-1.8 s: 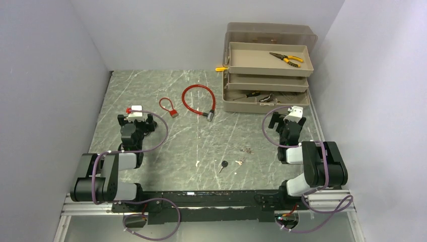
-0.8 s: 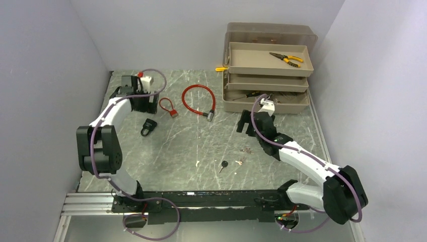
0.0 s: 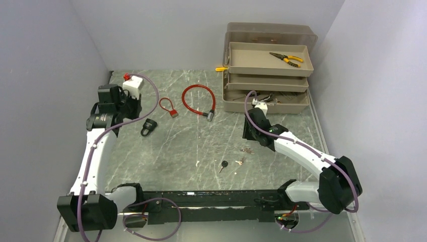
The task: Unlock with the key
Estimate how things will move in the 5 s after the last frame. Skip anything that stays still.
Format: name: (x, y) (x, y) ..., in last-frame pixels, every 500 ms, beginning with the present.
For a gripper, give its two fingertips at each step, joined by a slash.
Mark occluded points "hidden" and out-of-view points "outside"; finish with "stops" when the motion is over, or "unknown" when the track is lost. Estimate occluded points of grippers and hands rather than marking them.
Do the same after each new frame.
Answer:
small silver keys on a ring: (247, 150) hidden hidden hidden (247, 150) (247, 150) (247, 150) (235, 137) (216, 119) (204, 120) (200, 120)
robot's left gripper: (138, 108)/(142, 109) (137, 122)/(154, 132) (147, 125)/(161, 139) (148, 123)/(162, 137) (150, 123)/(163, 137) (152, 123)/(165, 138) (156, 125)/(167, 141) (172, 129)/(179, 147) (189, 120)/(195, 141) (198, 114)/(201, 133) (200, 118)/(201, 129)
robot's right gripper: (244, 133)/(250, 133) (241, 142)/(260, 143) (240, 151)/(252, 152) (243, 152)/(248, 152) (242, 145)/(252, 145) (244, 147)/(250, 147) (245, 146)/(245, 146) (234, 133)/(234, 133) (214, 113)/(215, 113) (203, 115)/(203, 115) (197, 115)/(197, 115)

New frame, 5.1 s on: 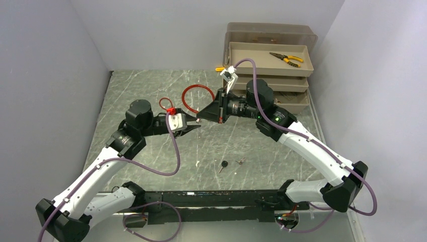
small silver keys on a ring: (199, 120) (198, 120) (198, 120) (197, 119) (198, 121) (198, 124) (199, 126) (198, 126) (198, 128) (199, 129) (196, 139)
robot's left gripper: (200, 120)/(200, 126) (198, 120)/(198, 122) (196, 111)/(200, 133) (199, 119)/(200, 125) (199, 124)/(199, 124) (195, 126)/(195, 126) (194, 128)/(194, 128) (194, 128)/(194, 128) (194, 131)/(194, 132) (197, 131)/(197, 131) (192, 135)/(192, 135)
robot's right gripper: (197, 115)/(197, 115) (197, 116)/(197, 116) (197, 116)/(197, 115) (195, 114)/(196, 114) (197, 116)/(197, 116) (199, 119)/(199, 119) (199, 120)/(199, 120) (198, 121)/(199, 121) (199, 122)/(199, 122) (199, 123)/(199, 123) (200, 124)/(205, 120)

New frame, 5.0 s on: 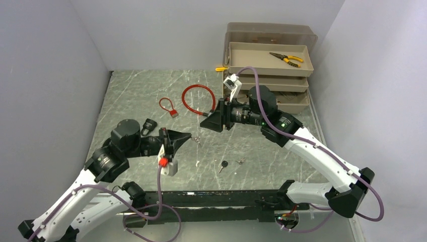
small silver keys on a ring: (196, 140) (195, 148) (197, 145) (198, 141) (198, 139) (201, 141) (204, 142) (206, 144) (205, 145) (204, 143) (200, 138)
robot's left gripper: (191, 135)/(191, 135) (193, 142)/(193, 142) (194, 134)/(194, 134) (196, 132)/(196, 132) (195, 130)/(195, 130) (189, 118)/(186, 126) (187, 119)/(190, 143) (192, 128)/(193, 151) (191, 129)/(191, 151) (194, 128)/(193, 148) (188, 133)/(188, 156)
robot's right gripper: (200, 124)/(206, 120) (201, 128)/(206, 124) (200, 136)/(203, 133) (197, 136)/(198, 135) (197, 134)/(197, 134) (202, 136)/(202, 136) (205, 135)/(205, 135) (208, 138)/(208, 138) (205, 144)/(205, 144) (204, 141)/(204, 141) (199, 134)/(199, 133)

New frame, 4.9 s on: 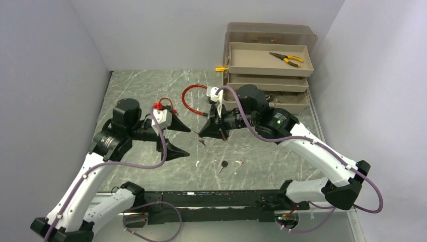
robot's left gripper: (190, 131)/(189, 154) (185, 136)/(185, 161) (185, 135)/(186, 159) (187, 135)/(187, 159) (193, 133)/(192, 148) (193, 133)/(193, 144) (193, 134)/(193, 144) (193, 133)/(192, 146) (191, 134)/(189, 153) (192, 139)/(192, 145) (192, 141)/(192, 141)
robot's right gripper: (199, 134)/(199, 134) (200, 135)/(200, 135) (204, 136)/(204, 136) (203, 137)/(203, 137) (202, 139)/(202, 139) (198, 141)/(198, 141) stops

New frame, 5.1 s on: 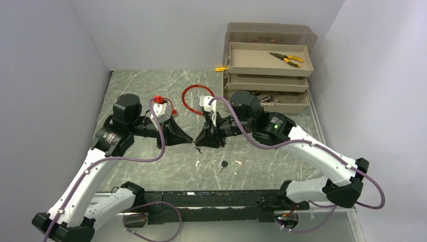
small silver keys on a ring: (197, 146) (195, 142) (197, 145) (199, 143) (207, 136) (222, 130) (227, 128) (227, 125) stops
large red cable lock: (199, 102) (199, 102) (199, 102) (199, 102) (199, 102) (199, 102) (199, 102) (203, 104) (205, 113) (202, 117) (200, 128)
robot's left gripper: (192, 141)/(192, 141) (191, 140)/(191, 140) (191, 140)/(191, 140) (191, 137)/(191, 137) (187, 115)/(191, 135) (191, 99)/(192, 118) (202, 101)/(195, 115) (203, 114)/(202, 116) (204, 125)/(204, 125) (201, 127)/(201, 127) (202, 139)/(202, 139)
robot's right gripper: (195, 144)/(196, 141) (195, 153)/(197, 134) (193, 144)/(194, 138) (194, 139)/(195, 139) (207, 127)/(207, 126) (221, 126)/(221, 126) (226, 123)/(226, 123) (226, 119)/(227, 119) (225, 116)/(226, 116) (226, 116)/(226, 116) (228, 120)/(228, 119)

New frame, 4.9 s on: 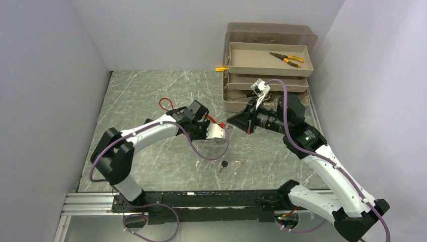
small silver keys on a ring: (227, 124) (227, 125) (227, 126) (229, 128) (230, 126) (232, 124) (232, 122) (231, 125) (229, 131) (223, 137) (217, 143)
large red cable lock: (200, 127) (193, 136) (184, 144) (184, 144) (184, 144) (184, 144) (185, 144) (183, 143) (179, 140) stops
robot's left gripper: (202, 137)/(202, 137) (196, 149)/(196, 149) (193, 149)/(195, 153) (192, 137)/(197, 150) (203, 123)/(197, 139) (205, 133)/(199, 142) (203, 140)/(203, 140) (196, 125)/(196, 125) (189, 127)/(189, 127) (184, 126)/(184, 126) (185, 127)/(185, 128)
robot's right gripper: (228, 119)/(228, 119) (228, 120)/(228, 120) (227, 121)/(228, 121) (228, 122)/(228, 122) (230, 121)/(231, 121) (232, 119)/(232, 119) (233, 115)/(233, 115) (231, 119)/(231, 118) (228, 125)/(228, 125) (217, 135)/(217, 135) (214, 139)/(214, 139)

